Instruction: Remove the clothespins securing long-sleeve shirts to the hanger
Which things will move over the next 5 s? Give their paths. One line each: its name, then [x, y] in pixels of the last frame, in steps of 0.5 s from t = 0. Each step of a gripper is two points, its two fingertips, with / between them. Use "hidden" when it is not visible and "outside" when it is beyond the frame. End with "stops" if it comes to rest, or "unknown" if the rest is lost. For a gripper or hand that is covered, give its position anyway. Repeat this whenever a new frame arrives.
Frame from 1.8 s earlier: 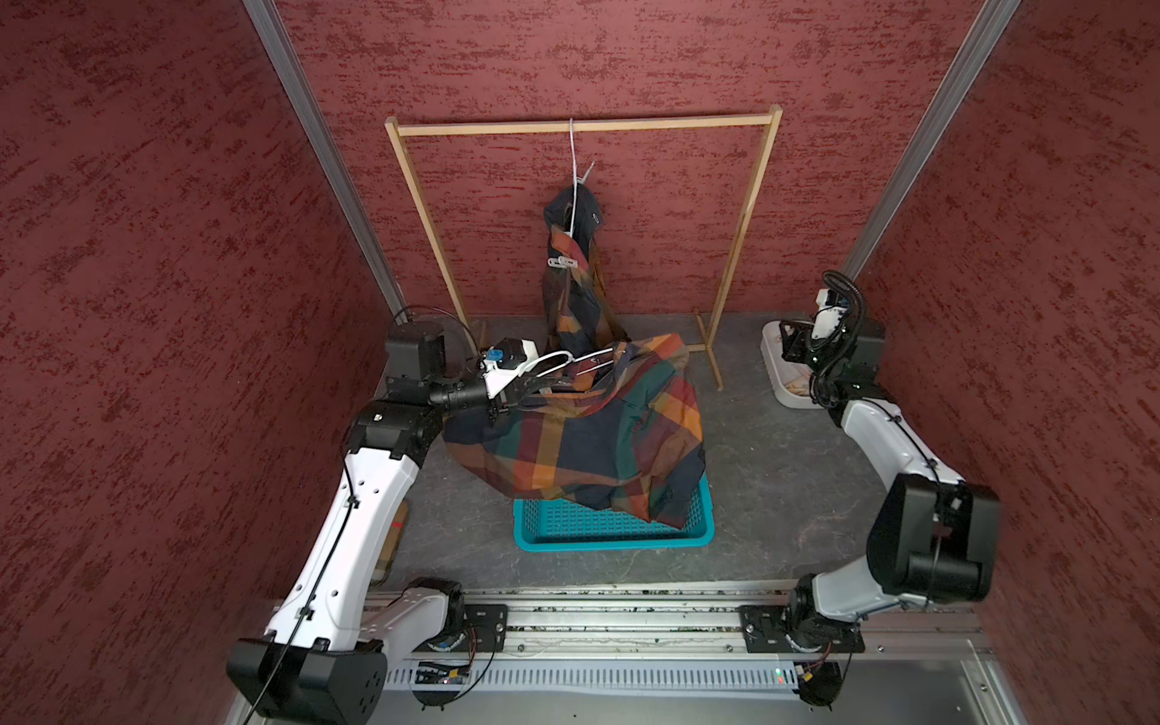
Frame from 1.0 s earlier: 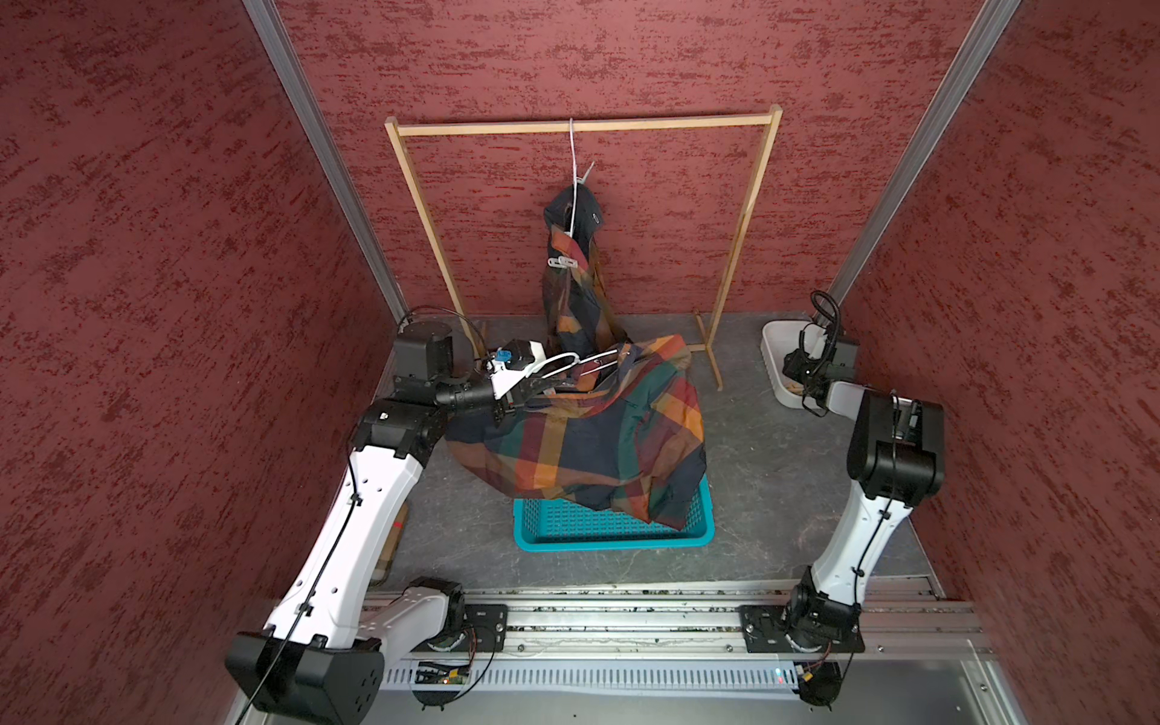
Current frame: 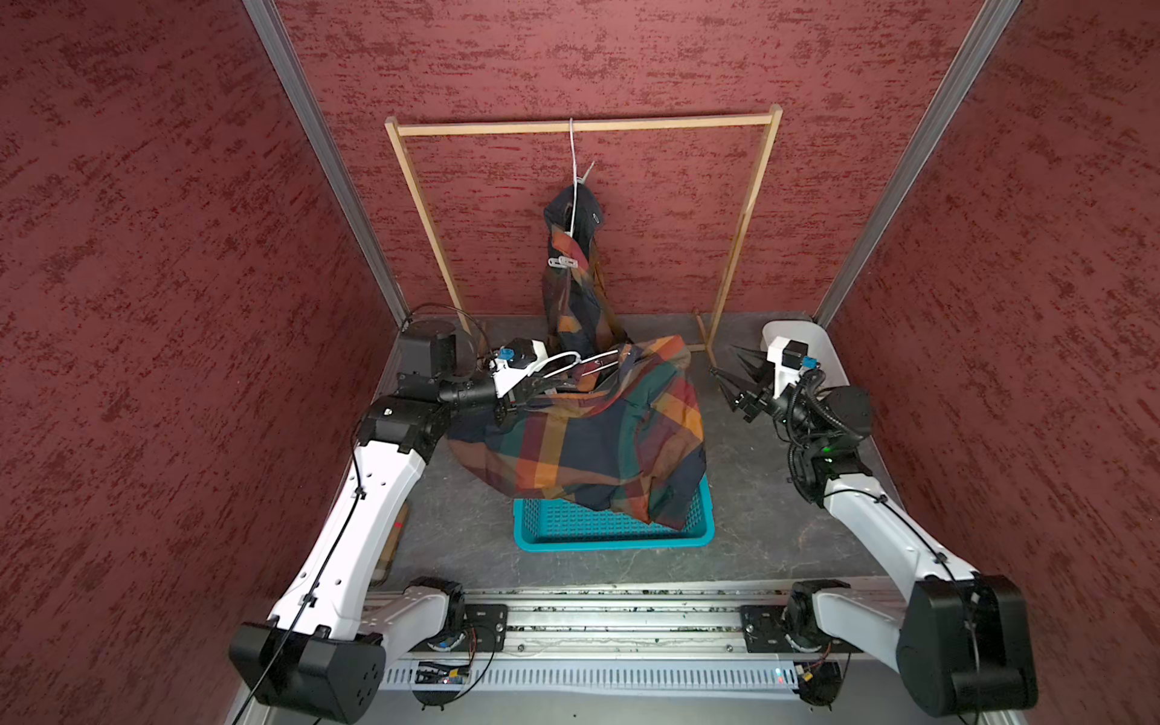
robot's left gripper: [557, 378]/[558, 380] [557, 381]/[558, 383] [557, 380]/[558, 383] [557, 380]/[558, 384] [518, 337]/[546, 389] [467, 339]/[500, 377] [486, 349]/[507, 386] [498, 353]/[513, 385] [506, 363]/[515, 385] [512, 373]/[514, 379] [512, 374]/[514, 382]
robot's right gripper: [711, 367]/[729, 348] [648, 371]/[664, 340] [613, 373]/[622, 340] [608, 372]/[608, 369] [620, 366]/[621, 364] [634, 366]/[635, 364] [635, 370]/[635, 368] [635, 374]/[635, 372] stops

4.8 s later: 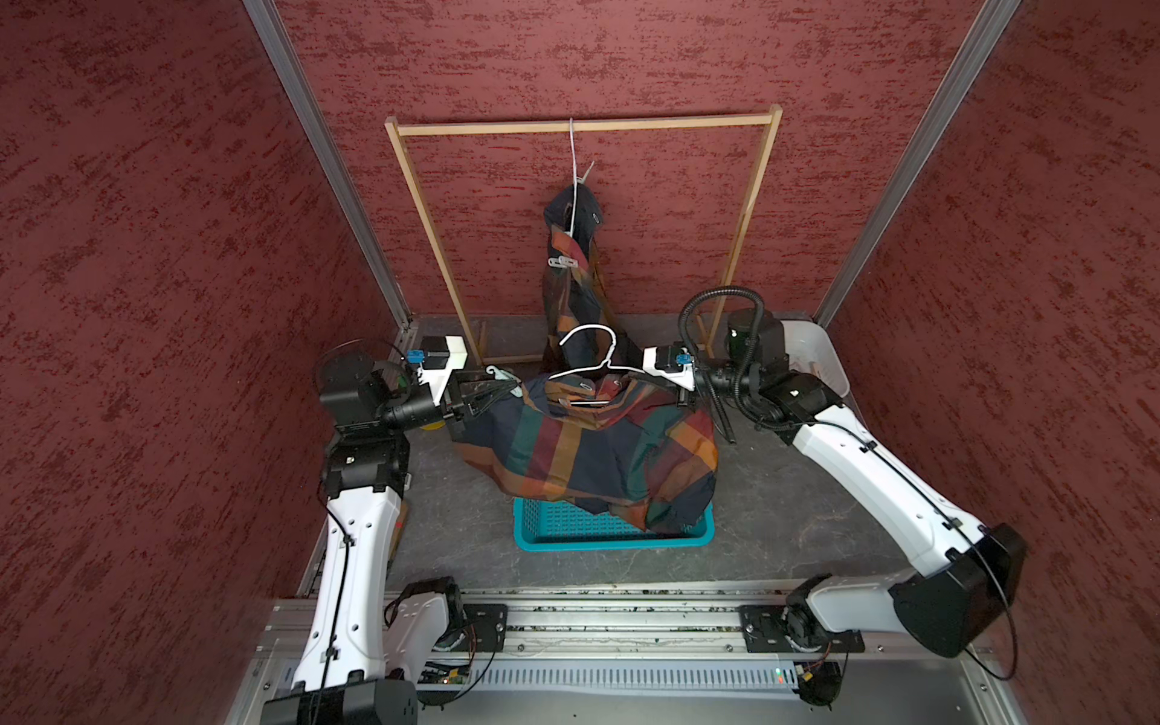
white wire hanger: [593, 377] [596, 388] [607, 411] stops
mint green clothespin: [506, 381] [516, 383] [542, 390] [555, 386] [587, 370] [585, 359] [585, 357] [585, 357] [588, 354] hidden hidden
robot's left gripper: [512, 373]/[514, 381] [518, 376]/[521, 385] [548, 382]/[551, 391] [560, 377]/[563, 386] [591, 362]/[596, 370] [590, 352]/[596, 359] [590, 351]/[596, 359] [590, 351]/[596, 359] [589, 349]/[595, 356] [542, 325]/[584, 369] [491, 326]/[540, 357]
robot's right gripper: [630, 377]/[630, 375] [630, 411]/[630, 410] [635, 438]/[636, 436] [637, 422]/[659, 391] [601, 422]/[623, 389] [593, 390]/[613, 368] [584, 381]/[599, 365] [584, 368]/[595, 357] [584, 364]/[590, 358] [614, 344]/[620, 339] [750, 317]/[757, 316]

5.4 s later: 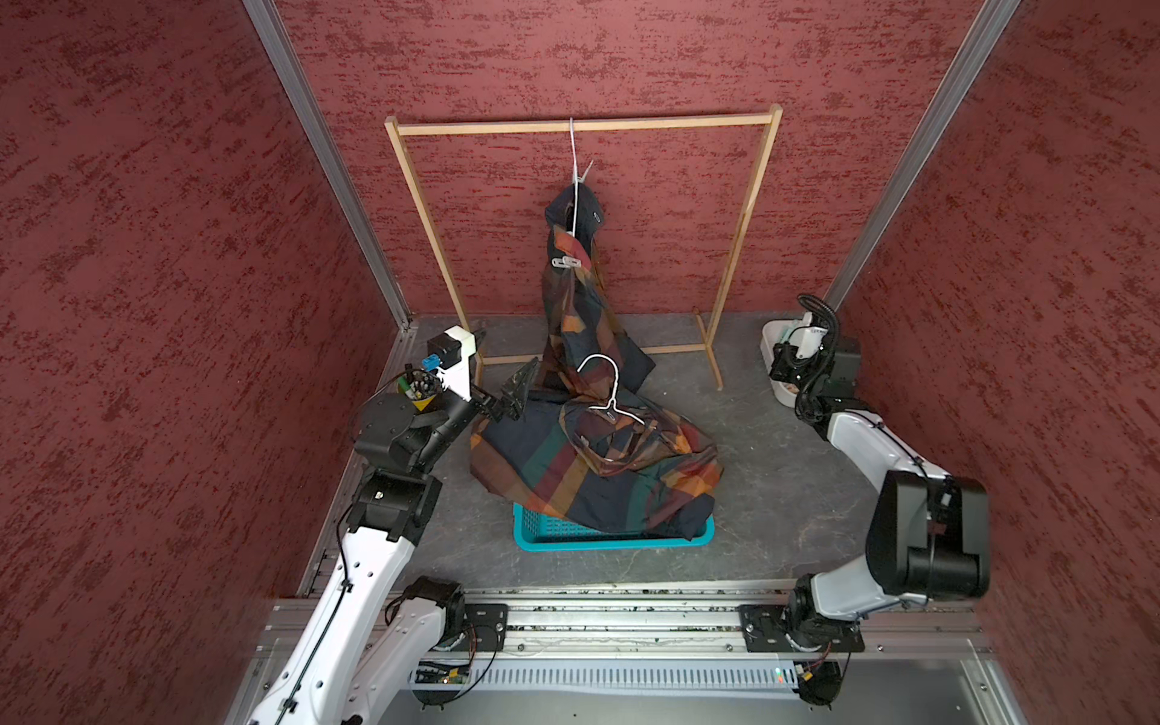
white wire hanger: [607, 411] [607, 411] [607, 411] [607, 411] [607, 411] [607, 411] [605, 410] [608, 408] [620, 409] [628, 411] [640, 406]
robot's left gripper: [486, 331]/[535, 359] [489, 338]/[536, 364] [490, 340]/[537, 366] [488, 343]/[535, 368] [496, 349]/[539, 373] [497, 354]/[539, 378] [498, 355]/[541, 380] [499, 360]/[541, 385] [502, 375]/[540, 404] [498, 385]/[533, 411] [523, 398]/[523, 398]
robot's right gripper: [778, 346]/[783, 348] [791, 354]/[796, 356] [788, 359]/[798, 365] [776, 340]/[789, 344] [676, 385]/[685, 373] [622, 407]/[630, 392] [609, 416]/[614, 404] [614, 410]/[615, 408] [636, 407]/[637, 406] [643, 413]/[643, 411] [656, 408]/[657, 406]

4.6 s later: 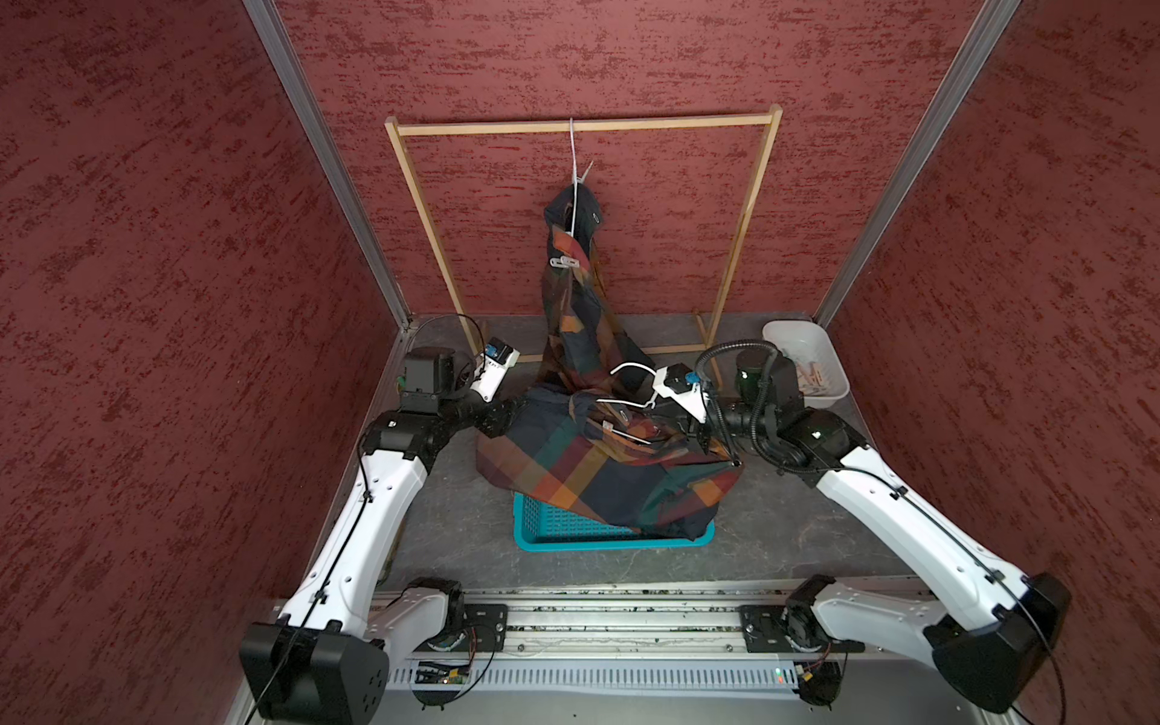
white wire hanger: [629, 411] [644, 404] [657, 399] [658, 398] [645, 391] [629, 399] [623, 399] [616, 399] [607, 398] [601, 389] [589, 373]
robot's left gripper: [506, 386]/[528, 402] [521, 396]/[522, 396] [508, 385]/[508, 386] [514, 409]/[515, 409] [525, 424]/[555, 439] [489, 368]/[515, 389] [508, 373]/[524, 402] [515, 373]/[528, 399] [525, 379]/[533, 399] [533, 394]/[533, 394] [500, 389]/[500, 390]
robot's right gripper: [644, 414]/[644, 412] [659, 406]/[660, 404] [684, 407]/[684, 406] [692, 414]/[693, 413] [673, 397]/[673, 396] [663, 404]/[663, 402] [657, 401]/[657, 400] [650, 403]/[649, 401] [639, 399]/[639, 398] [637, 394]/[637, 393] [646, 411]/[645, 385]

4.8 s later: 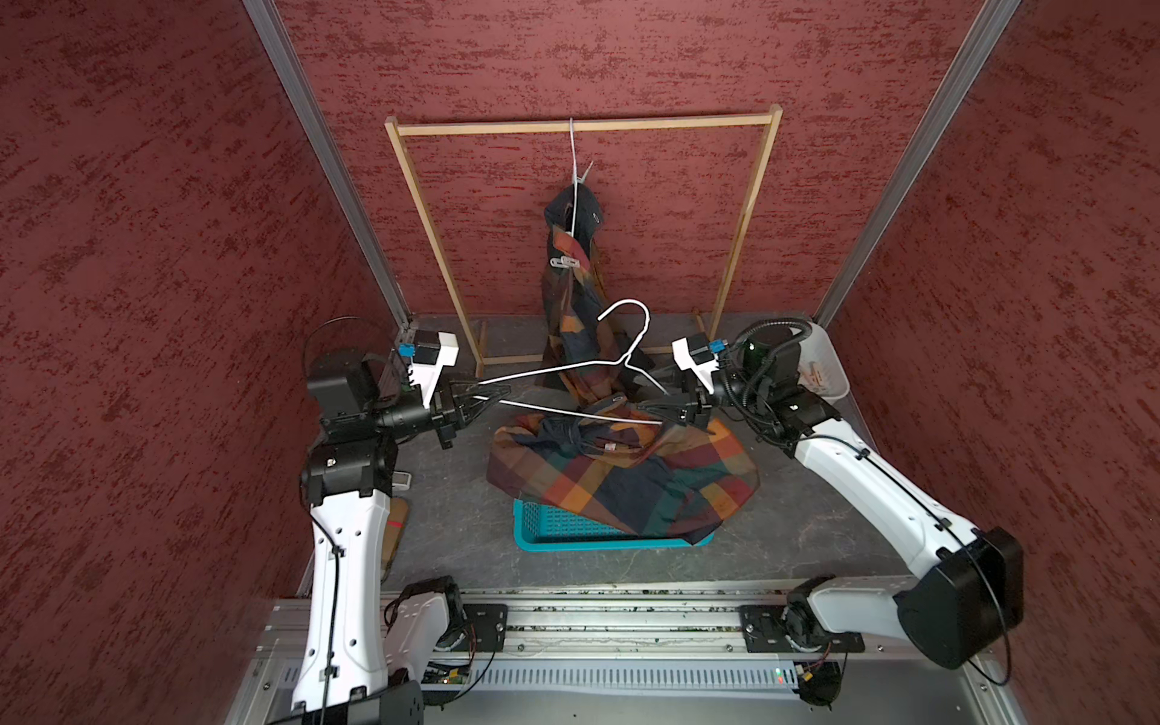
white wire hanger: [593, 377] [584, 366] [580, 355] [578, 354] [583, 343] [630, 292] [692, 232] [709, 208] [714, 192] [704, 192] [701, 199]
robot's left gripper: [509, 388]/[509, 388] [493, 385]/[493, 385] [486, 375]/[486, 376] [484, 373]/[484, 374] [472, 345]/[487, 392] [442, 318]/[481, 366] [402, 299]/[455, 327] [398, 301]/[449, 321] [399, 305]/[451, 324] [404, 306]/[454, 326] [408, 309]/[457, 328]
robot's right gripper: [638, 405]/[636, 380] [661, 409]/[662, 385] [658, 401]/[659, 380] [658, 389]/[658, 386] [667, 393]/[667, 392] [694, 384]/[694, 383] [740, 354]/[740, 354] [738, 325]/[739, 325] [739, 288]/[740, 288] [726, 290]/[727, 290] [726, 294]/[727, 294]

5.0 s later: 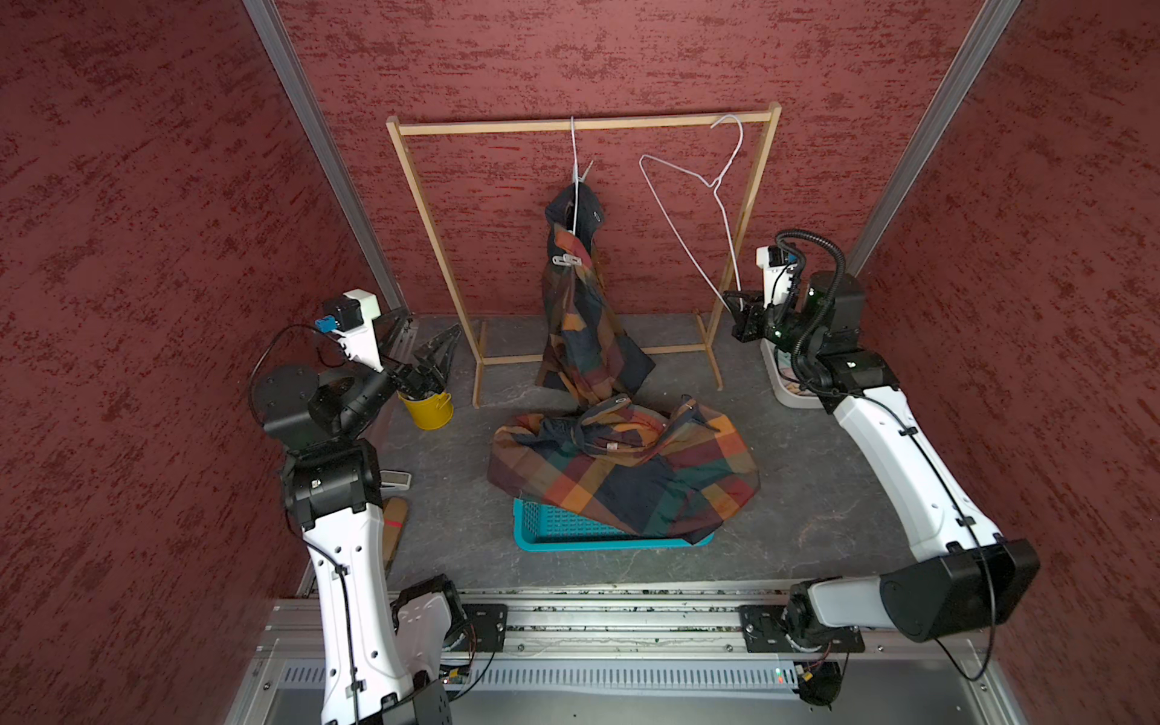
robot's left gripper: [408, 309]/[457, 328] [411, 310]/[459, 330] [413, 310]/[461, 332] [416, 313]/[463, 333] [422, 346]/[465, 347] [469, 411]/[508, 404] [505, 440]/[532, 435] [537, 441]/[563, 440] [542, 415]/[578, 422] [530, 328]/[575, 340] [535, 292]/[578, 303]
robot's right gripper: [726, 294]/[727, 294] [728, 280]/[728, 280] [724, 283]/[725, 283] [720, 293]/[734, 291] [726, 338]/[759, 331] [712, 411]/[741, 404] [683, 438]/[683, 438] [626, 472]/[626, 472] [624, 480]/[638, 475] [630, 415]/[663, 399] [641, 398]/[675, 384]

